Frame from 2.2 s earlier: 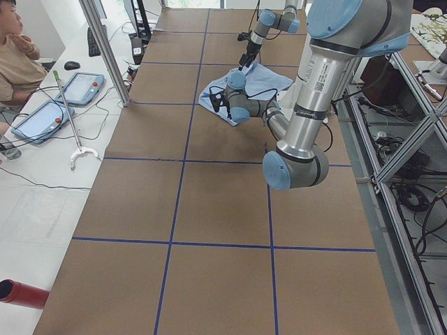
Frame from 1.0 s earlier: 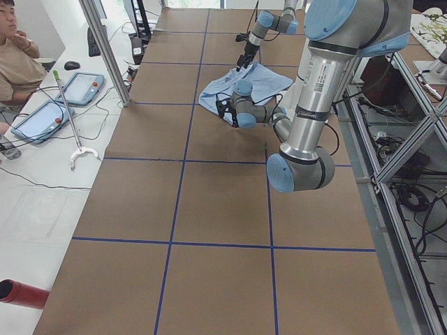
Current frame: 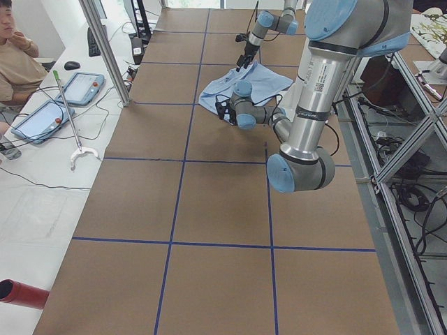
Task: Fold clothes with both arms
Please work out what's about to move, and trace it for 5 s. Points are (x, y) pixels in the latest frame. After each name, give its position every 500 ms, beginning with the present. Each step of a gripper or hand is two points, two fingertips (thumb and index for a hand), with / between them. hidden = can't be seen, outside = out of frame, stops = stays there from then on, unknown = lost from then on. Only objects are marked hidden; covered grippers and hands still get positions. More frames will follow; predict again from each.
light blue shirt: (244, 91) (237, 97) (230, 102) (224, 105) (218, 106) (212, 108) stops
robot's left gripper: (231, 122)/(231, 121) (225, 123)/(225, 123) (198, 131)/(198, 131) (167, 120)/(167, 120) (159, 123)/(159, 123) (163, 122)/(162, 115) (165, 123)/(164, 116) stops
robot's right gripper: (237, 72)/(245, 69) (237, 72)/(244, 69) (236, 72)/(243, 69) (235, 73)/(242, 71) (233, 77)/(241, 74) (234, 86)/(240, 82) (242, 91)/(241, 84) (243, 92)/(242, 87) (242, 90)/(242, 89) stops

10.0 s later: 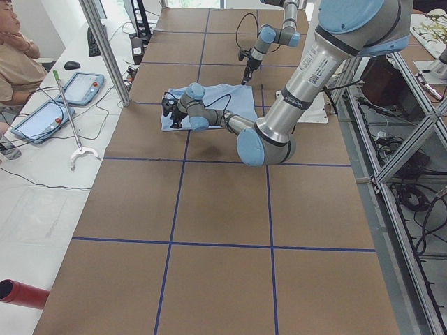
robot's left gripper: (172, 127)/(171, 119) (172, 127)/(171, 120) (172, 127)/(171, 120) (172, 127)/(171, 119) (172, 127)/(171, 119) (172, 127)/(172, 119) (173, 127)/(172, 119) (174, 128)/(173, 119) (174, 127)/(173, 119) (195, 114)/(194, 106) (225, 106)/(221, 96)

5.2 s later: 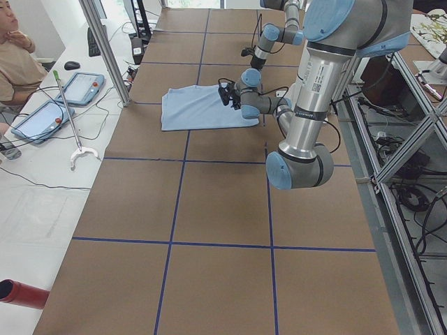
light blue shirt: (210, 107) (212, 107) (214, 106) (215, 105) (217, 104) stops
person's hand: (10, 37)/(14, 32) (9, 38)/(13, 33) (8, 38)/(12, 34) (7, 39)/(11, 34) (7, 39)/(11, 35) (7, 40)/(10, 35) (6, 40)/(10, 35) (18, 42)/(23, 40) (35, 42)/(42, 44) (31, 28)/(39, 32) (32, 21)/(39, 25)
robot's left gripper: (231, 106)/(227, 96) (243, 111)/(238, 102) (251, 116)/(245, 107) (252, 120)/(246, 112) (261, 123)/(255, 116) (269, 123)/(263, 117) (266, 124)/(261, 118) (264, 122)/(263, 121) (268, 114)/(268, 114) (265, 101)/(264, 101) (231, 93)/(231, 93)
robot's right gripper: (247, 87)/(247, 87) (248, 85)/(248, 85) (251, 84)/(251, 84) (253, 83)/(253, 83) (254, 83)/(255, 83) (256, 83)/(256, 83) (256, 83)/(256, 82) (257, 83)/(257, 82) (263, 83)/(263, 83) (265, 73)/(265, 73) (244, 68)/(245, 68)

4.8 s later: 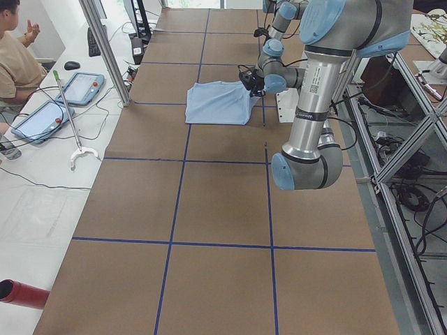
light blue shirt: (220, 102) (214, 102) (212, 102) (209, 102) stops
person's hand: (29, 20)/(37, 25) (38, 22)/(43, 25) (29, 25)/(34, 25) (18, 29)/(23, 26) (12, 31)/(17, 26) (11, 31)/(17, 26) (7, 31)/(13, 26) outside outside outside outside
robot's left gripper: (244, 95)/(244, 94) (221, 94)/(220, 94) (207, 101)/(207, 101) (183, 118)/(182, 112) (185, 118)/(182, 103) (186, 121)/(188, 106) (166, 150)/(175, 134) (154, 184)/(167, 166) (174, 214)/(184, 192) (175, 211)/(184, 189) (178, 222)/(186, 198)
robot's right gripper: (254, 69)/(254, 69) (232, 69)/(232, 69) (213, 77)/(214, 77) (188, 85)/(190, 84) (182, 78)/(188, 73) (188, 48)/(192, 42) (202, 23)/(204, 17) (209, 16)/(211, 11) (211, 13)/(212, 8) stops

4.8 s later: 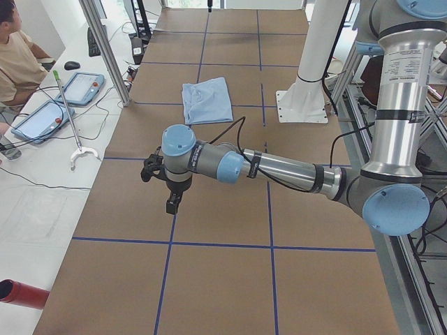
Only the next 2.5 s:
robot's left gripper: (176, 214)/(184, 191) (180, 233)/(186, 208) (184, 243)/(189, 218) (184, 242)/(189, 217) (182, 238)/(187, 213) (179, 231)/(186, 207)

